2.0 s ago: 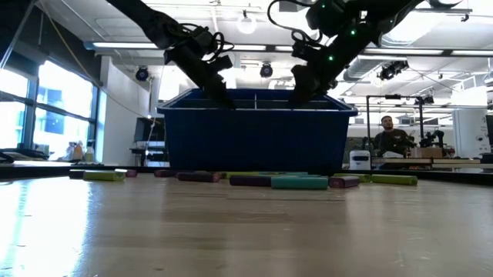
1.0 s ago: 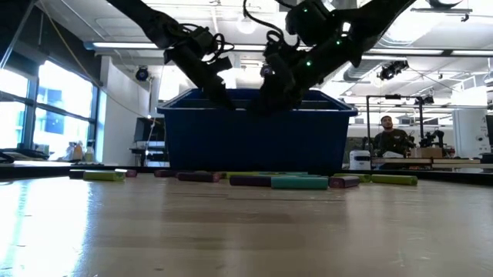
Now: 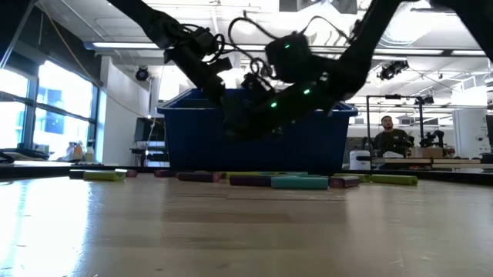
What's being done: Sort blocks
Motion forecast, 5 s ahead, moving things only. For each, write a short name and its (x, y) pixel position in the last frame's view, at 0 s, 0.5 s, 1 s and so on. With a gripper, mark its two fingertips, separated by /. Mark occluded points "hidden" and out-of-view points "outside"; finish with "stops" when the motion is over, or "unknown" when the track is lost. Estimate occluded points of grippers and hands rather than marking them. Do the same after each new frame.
orange block: (228, 175) (228, 175) (228, 175) (226, 175) (223, 175) (223, 175) (223, 175) hidden hidden (251, 177) (254, 177)
lime green block: (243, 175) (243, 175) (241, 175) hidden hidden hidden hidden (299, 178) (299, 178) (299, 178) (298, 175)
robot's right gripper: (214, 145)/(225, 148) (206, 168)/(220, 167) (211, 180)/(223, 179) (251, 175)/(259, 170) (250, 154)/(265, 153) (205, 155)/(219, 155) (206, 177)/(219, 175) (236, 177)/(248, 175) (248, 179)/(259, 176) (250, 183)/(245, 181) (254, 204)/(248, 202)

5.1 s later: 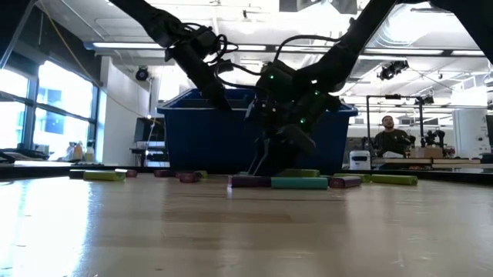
orange block: (254, 177) (256, 177) (263, 103) (272, 70) (283, 71) (287, 75) (284, 78) (286, 75) (294, 73) (303, 68) (309, 34)
robot's right gripper: (253, 204)/(249, 203) (249, 196)/(248, 196) (252, 113)/(252, 114) (260, 75)/(263, 75) (290, 92)/(294, 92) (277, 86)/(280, 86) (274, 87)/(277, 87) (276, 79)/(279, 80) (290, 88)/(293, 89) (295, 83)/(299, 85) (299, 44)/(303, 46)

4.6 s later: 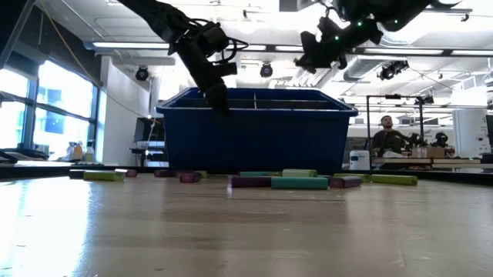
orange block: (305, 66) (310, 26) hidden hidden hidden hidden hidden hidden hidden hidden hidden
robot's left gripper: (227, 115)/(229, 118) (227, 115)/(229, 117) (228, 114)/(230, 117) (228, 114)/(230, 117) (228, 114)/(231, 116) (219, 114)/(223, 118) (215, 117)/(219, 121) stops
robot's right gripper: (296, 75)/(300, 77) (300, 32)/(304, 34) (293, 87)/(298, 88) (294, 82)/(304, 87) (292, 55)/(300, 57) (275, 43)/(281, 45) (273, 64)/(277, 65) (271, 71)/(275, 74) (264, 86)/(267, 90) (277, 114)/(279, 119) (290, 178)/(297, 178)

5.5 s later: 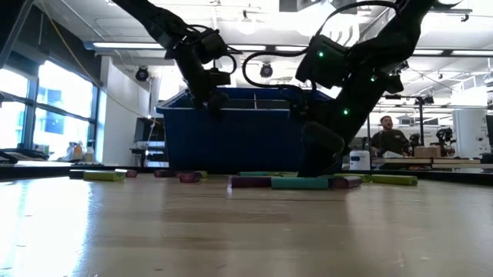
lime green block: (303, 177) (305, 170) (272, 91) (252, 81) (240, 93) (237, 99) hidden hidden hidden hidden hidden
robot's right gripper: (298, 206)/(303, 202) (297, 197)/(298, 195) (257, 94)/(259, 93) (247, 77)/(251, 78) (232, 96)/(236, 98) (231, 103)/(235, 105) (231, 104)/(235, 106) (234, 112)/(239, 112) (245, 105)/(251, 103) (286, 113)/(287, 112) (291, 142)/(292, 138)

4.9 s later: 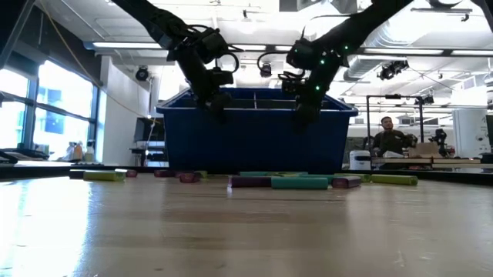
lime green block: (200, 175) (200, 175) (200, 175) (200, 175) (202, 175) (217, 175) (220, 175) (219, 176) (218, 176) (217, 176) hidden
robot's left gripper: (219, 121)/(224, 124) (225, 88)/(229, 88) (214, 97)/(216, 94) (212, 146)/(222, 145) (201, 173)/(213, 174) (215, 165)/(225, 166) (235, 146)/(239, 143) (230, 154)/(230, 154) (218, 185)/(216, 185) (215, 174)/(214, 173) (234, 101)/(233, 99)

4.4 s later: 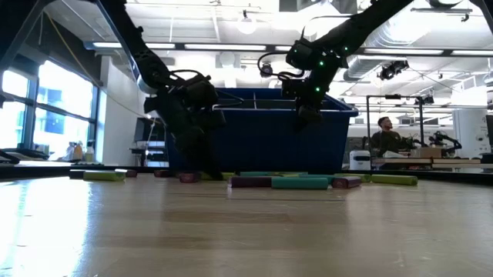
lime green block: (104, 175) (104, 175) (104, 175) (104, 175) (104, 175) (104, 175) (109, 175) (200, 107) (220, 92) hidden hidden
robot's left gripper: (216, 182)/(216, 181) (229, 125)/(228, 124) (217, 76)/(219, 77) (213, 78)/(217, 77) (163, 112)/(156, 107) (120, 162)/(103, 161) (108, 184)/(99, 185) (204, 107)/(203, 107) (222, 89)/(224, 90) (221, 110)/(228, 110) (232, 79)/(238, 78)

